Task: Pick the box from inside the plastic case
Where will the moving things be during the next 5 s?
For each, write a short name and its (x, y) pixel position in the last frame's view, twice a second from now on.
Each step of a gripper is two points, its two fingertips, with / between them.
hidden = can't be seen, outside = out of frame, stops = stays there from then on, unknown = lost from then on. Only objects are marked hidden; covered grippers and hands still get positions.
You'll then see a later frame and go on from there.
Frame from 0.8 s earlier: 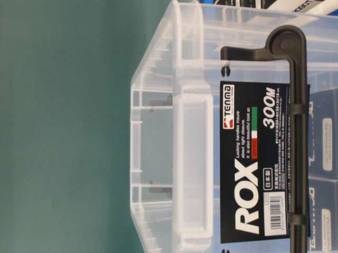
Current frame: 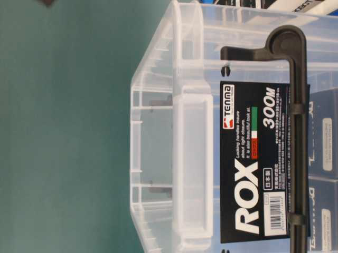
small black box with white label: (308, 132) (308, 132) (308, 132) (308, 132) (308, 132) (308, 132) (311, 132) (310, 134) (240, 129) (121, 118) (46, 53)
black robot gripper: (49, 5)/(46, 2) (85, 68)/(85, 62) (148, 114)/(148, 105) (222, 145)/(218, 134) (261, 141)/(249, 134) (296, 126)/(273, 134) (312, 126)/(287, 134) (313, 135)/(291, 130) (241, 129)/(226, 121) (119, 115)/(112, 104) (38, 48)/(36, 41)

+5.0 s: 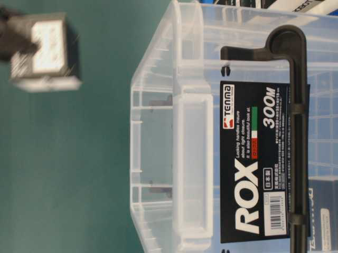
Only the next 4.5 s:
small black box with white label: (46, 53) (124, 27) (202, 2) (207, 1) stops
black robot gripper: (38, 48)/(36, 41) (118, 24)/(114, 21) (198, 1)/(192, 1) (201, 0)/(195, 0) (196, 0)/(189, 0) (131, 3)/(126, 1) (44, 7)/(41, 2) outside outside outside

